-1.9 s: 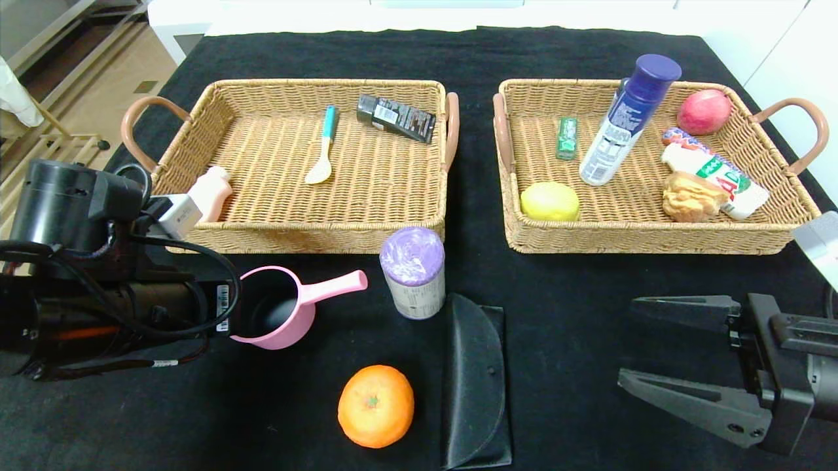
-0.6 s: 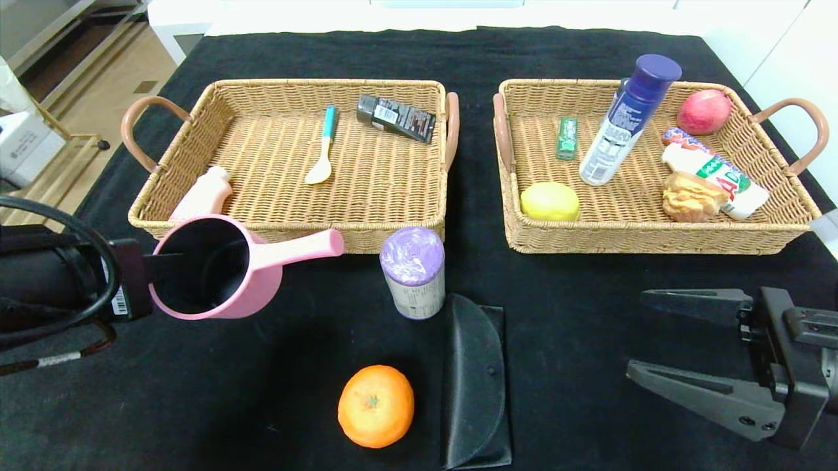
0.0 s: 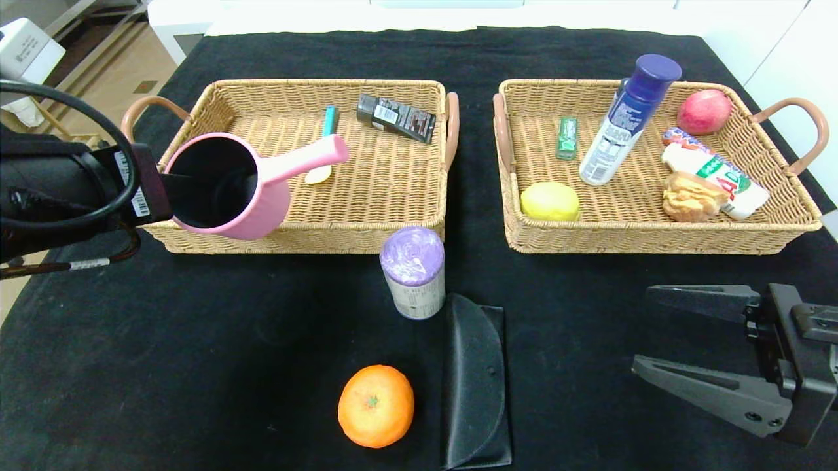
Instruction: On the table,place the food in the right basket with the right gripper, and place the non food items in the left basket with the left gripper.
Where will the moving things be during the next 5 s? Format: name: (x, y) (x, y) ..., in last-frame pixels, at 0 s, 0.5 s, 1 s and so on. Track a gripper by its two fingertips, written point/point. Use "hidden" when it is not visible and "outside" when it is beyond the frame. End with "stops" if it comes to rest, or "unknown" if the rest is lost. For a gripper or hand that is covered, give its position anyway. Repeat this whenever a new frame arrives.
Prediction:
pink saucepan: (240, 183) (257, 130) (266, 110) (284, 121) (303, 149) (321, 177) stops
robot's left gripper: (186, 188)/(192, 187) (203, 137)/(209, 135) (216, 116)/(222, 115) (238, 125)/(243, 124) (236, 137)/(259, 130) (223, 144)/(271, 129) (202, 152)/(265, 133) (198, 182)/(272, 168) (261, 243)/(337, 262) (308, 290)/(385, 332) (356, 271)/(435, 310)
robot's right gripper: (641, 359)/(655, 293) (641, 360)/(655, 294) (642, 360)/(655, 293) (643, 358)/(656, 292) (647, 356)/(661, 290) (650, 355)/(663, 288) (649, 355)/(662, 289) (647, 358)/(660, 292) (650, 349)/(664, 285) (654, 333)/(670, 275) (660, 322)/(678, 267)

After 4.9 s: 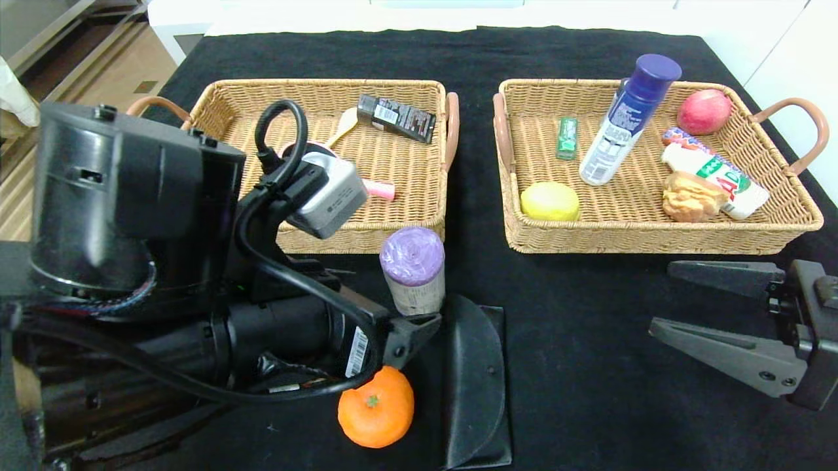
purple roll with white label: (414, 272) (414, 272) (414, 272) (416, 271) (416, 271) (417, 271) (416, 269) (413, 267) (409, 259) (390, 216) (371, 174)
robot's left gripper: (351, 277)/(430, 317) (370, 262)/(450, 299) (375, 254)/(453, 289) (387, 245)/(464, 277) (384, 247)/(460, 278) (389, 247)/(455, 274) (400, 254)/(442, 270) (400, 254)/(441, 270) (390, 248)/(432, 265) (365, 234)/(412, 248) (319, 164)/(367, 168)

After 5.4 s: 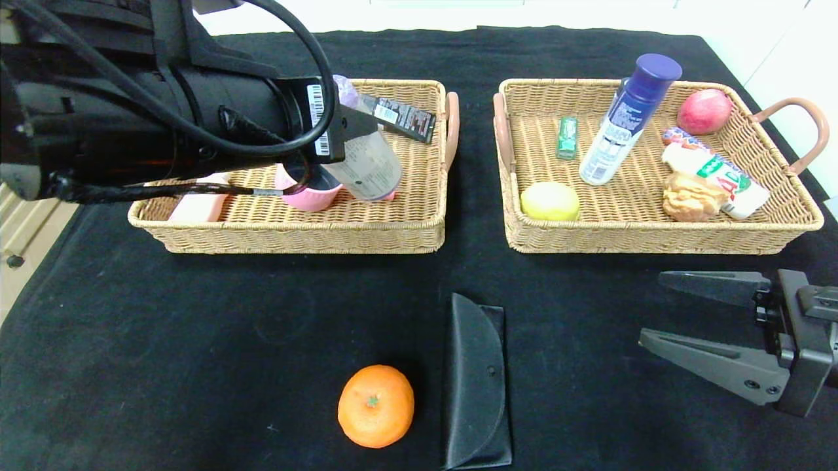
purple roll with white label: (356, 140) (383, 123) (389, 121) (391, 127) (388, 151) (389, 184) (389, 198) stops
robot's left gripper: (318, 125)/(364, 124) (352, 96)/(393, 93) (359, 104)/(396, 102) (363, 106)/(399, 104) (355, 110)/(410, 107) (347, 124)/(412, 123) (360, 185)/(436, 195) (393, 262)/(479, 285) (419, 288)/(505, 318) (429, 307)/(513, 332) (433, 318)/(516, 339)
robot's right gripper: (649, 333)/(667, 278) (650, 330)/(669, 275) (652, 326)/(671, 272) (652, 325)/(672, 272) (654, 324)/(673, 271) (654, 325)/(673, 272) (662, 321)/(680, 266) (676, 307)/(696, 254) (719, 273)/(742, 224) (737, 252)/(767, 209) (737, 253)/(766, 210)

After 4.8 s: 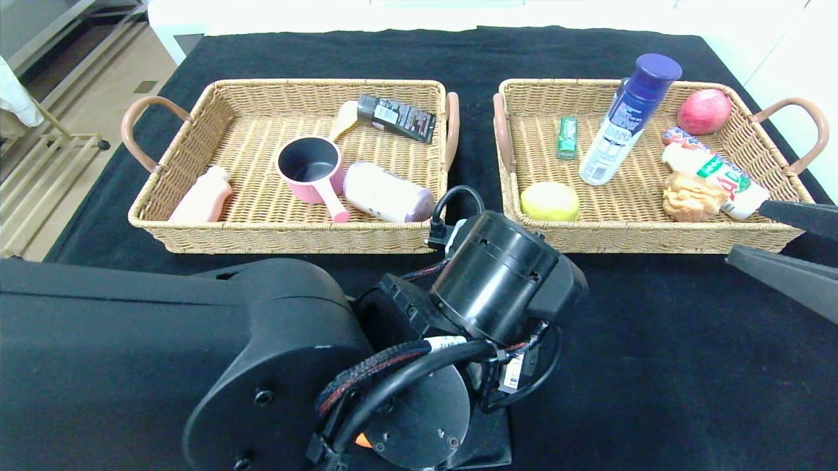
black glasses case: (477, 383) (477, 383) hidden hidden hidden hidden (467, 365) (436, 282) (382, 199) (362, 159) (354, 137)
robot's left gripper: (433, 316)/(516, 337) (435, 323)/(517, 343) (440, 332)/(516, 351) (460, 340)/(494, 349) (462, 342)/(495, 351) (464, 346)/(495, 354) (473, 326)/(508, 333) (441, 248)/(477, 247) (374, 169)/(406, 160) (347, 123)/(375, 114) (343, 111)/(368, 102)
robot's right gripper: (738, 251)/(768, 208) (735, 256)/(763, 213) (731, 259)/(759, 215) (728, 260)/(756, 217) (724, 263)/(753, 219) (723, 264)/(751, 221) (724, 262)/(752, 219) (716, 267)/(744, 224) (706, 273)/(734, 230) stops

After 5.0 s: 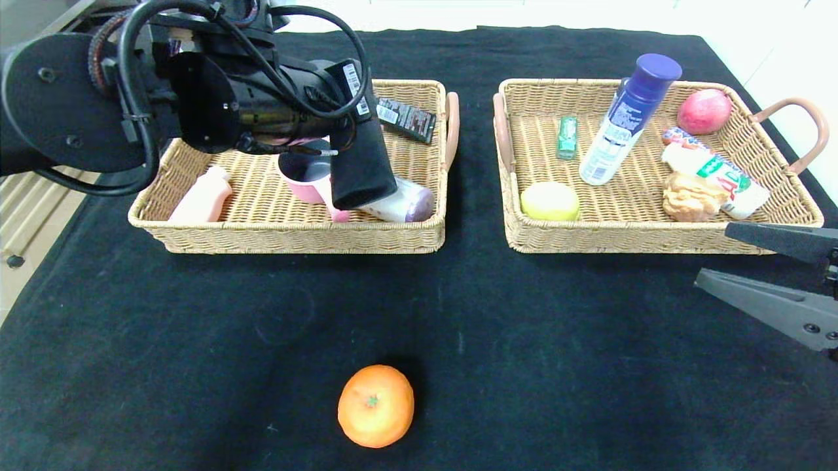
robot's left gripper: (343, 111)/(368, 102) (333, 106)/(356, 97) (324, 120)/(358, 107) (317, 126)/(367, 108) (315, 137)/(379, 119) (305, 173)/(384, 163) (314, 279)/(401, 296) (325, 343)/(414, 370) (330, 388)/(418, 419) (332, 400)/(419, 431) (332, 407)/(417, 440)

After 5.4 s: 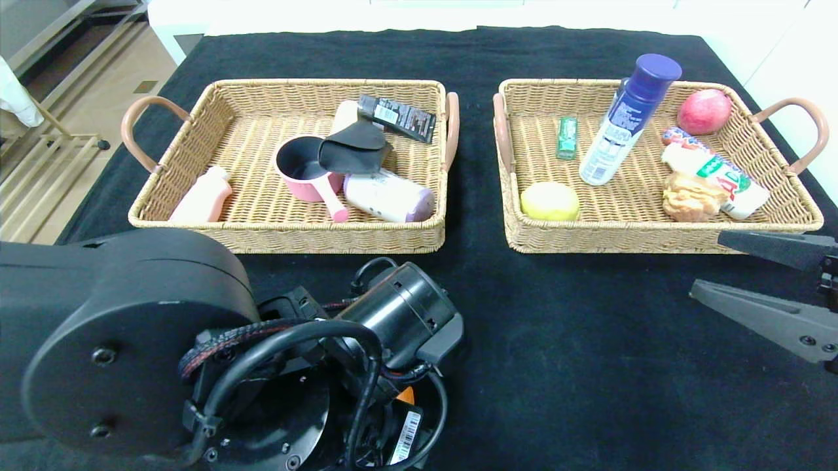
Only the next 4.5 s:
orange: (376, 406) (378, 407) (378, 407) (391, 365) hidden hidden hidden hidden hidden hidden
robot's left gripper: (333, 407)/(417, 439) (347, 413)/(403, 434) (349, 413)/(403, 434) (350, 398)/(405, 417) (407, 329)/(465, 342) (482, 321)/(541, 337) (521, 328)/(578, 345) (527, 337)/(580, 355) (526, 339)/(579, 356) (519, 338)/(588, 361)
robot's right gripper: (701, 285)/(727, 237) (701, 286)/(726, 238) (700, 287)/(726, 239) (715, 283)/(739, 233) (738, 282)/(759, 232) (804, 249)/(830, 205) (831, 237)/outside (812, 245)/outside (802, 249)/(831, 208) (800, 250)/(830, 209)

